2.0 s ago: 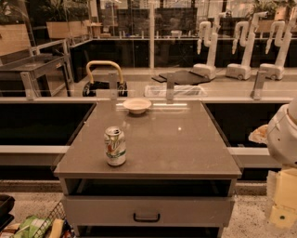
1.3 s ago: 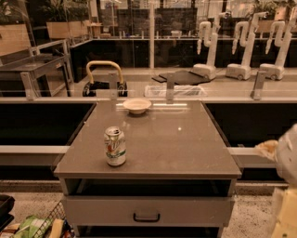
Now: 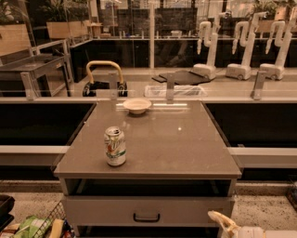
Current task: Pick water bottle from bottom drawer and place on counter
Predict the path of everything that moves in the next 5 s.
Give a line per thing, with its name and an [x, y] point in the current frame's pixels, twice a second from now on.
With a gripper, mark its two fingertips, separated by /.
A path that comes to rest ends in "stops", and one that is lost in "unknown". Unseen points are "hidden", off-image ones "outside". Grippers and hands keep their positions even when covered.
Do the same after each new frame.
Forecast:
robot gripper: [204, 236]/[209, 213] [192, 236]/[198, 219] [180, 236]/[187, 225] [172, 236]/[180, 229] outside outside outside outside outside outside outside

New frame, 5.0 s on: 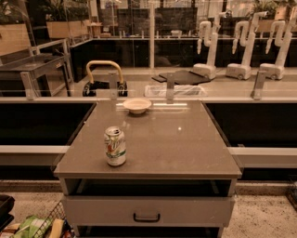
clear plastic water bottle: hidden hidden hidden [208, 229] [220, 212] [218, 199] [212, 170] [203, 133] [195, 107] [186, 95] [172, 101]
robot gripper: outside outside outside outside [206, 205]/[222, 193] [204, 191]/[220, 181] [198, 163]/[214, 153] [188, 127]/[202, 118] [181, 101]/[195, 92] [173, 89]/[186, 81] [161, 96]/[172, 88]

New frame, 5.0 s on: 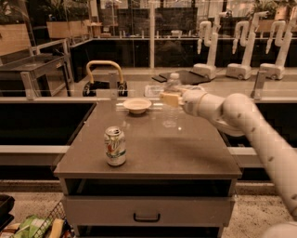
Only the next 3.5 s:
clear plastic water bottle: [172, 101] [163, 110] [160, 114] stops
robot gripper: [161, 96]/[172, 88] [153, 105]/[163, 98] [149, 110]/[161, 102] [149, 110]/[160, 102] [148, 110]/[160, 102] [145, 115]/[161, 99] [142, 119]/[163, 96] [152, 119]/[173, 96]

